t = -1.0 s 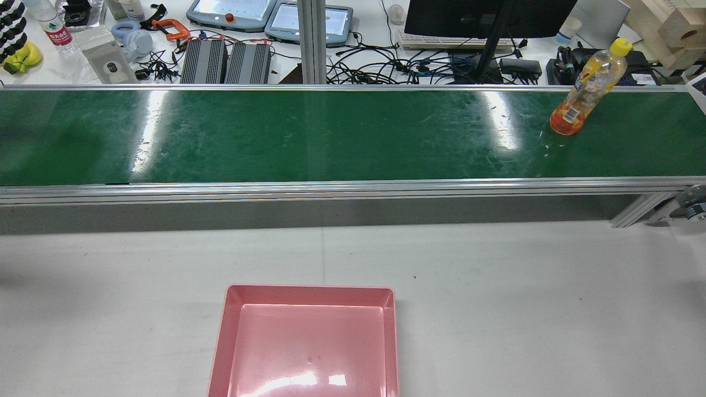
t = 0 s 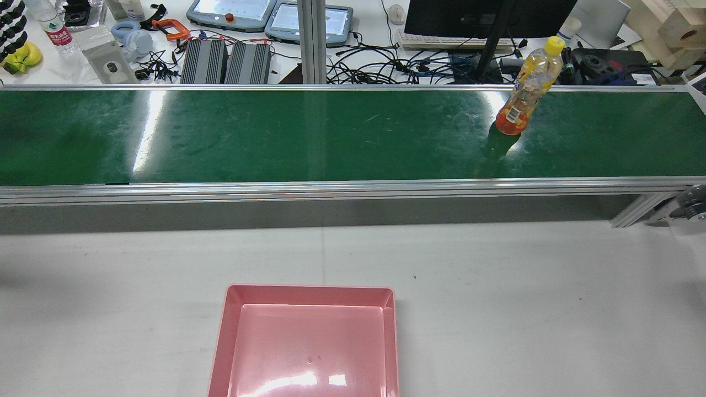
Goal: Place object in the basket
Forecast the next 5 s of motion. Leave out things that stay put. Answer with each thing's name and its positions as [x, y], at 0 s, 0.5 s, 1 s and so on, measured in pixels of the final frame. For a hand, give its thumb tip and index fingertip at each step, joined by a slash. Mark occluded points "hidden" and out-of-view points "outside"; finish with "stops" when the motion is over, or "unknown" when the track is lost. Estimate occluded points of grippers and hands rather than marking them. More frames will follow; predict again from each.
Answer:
orange drink bottle with yellow cap: [531, 87] [505, 87] [478, 87] [439, 87] [411, 86] [387, 86] [333, 86] [311, 85] [280, 85] [238, 85] [204, 84]
five-fingered robot hand: [0, 86]/[14, 1] [0, 86]/[14, 1] [0, 86]/[14, 1] [0, 84]/[17, 0] [0, 83]/[19, 0] [3, 83]/[22, 0] [32, 90]/[42, 2] [69, 102]/[74, 14] [95, 102]/[100, 14] [105, 90]/[116, 2] [111, 94]/[126, 8]

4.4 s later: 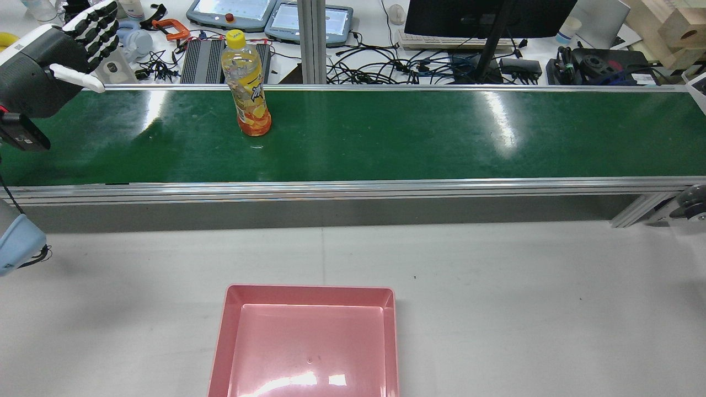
orange drink bottle with yellow cap: [246, 85] [212, 85] [178, 84] [146, 83] [121, 82] [96, 82] [87, 75] [122, 97] [177, 164] [234, 244] [267, 295]
five-fingered robot hand: [104, 89]/[114, 1] [110, 93]/[123, 7] [116, 97]/[133, 13] [118, 99]/[135, 20] [113, 99]/[120, 29] [109, 93]/[104, 39] [109, 67]/[95, 32] [144, 87]/[132, 52] [202, 161]/[197, 128] [262, 251]/[263, 219] [286, 333]/[301, 278]

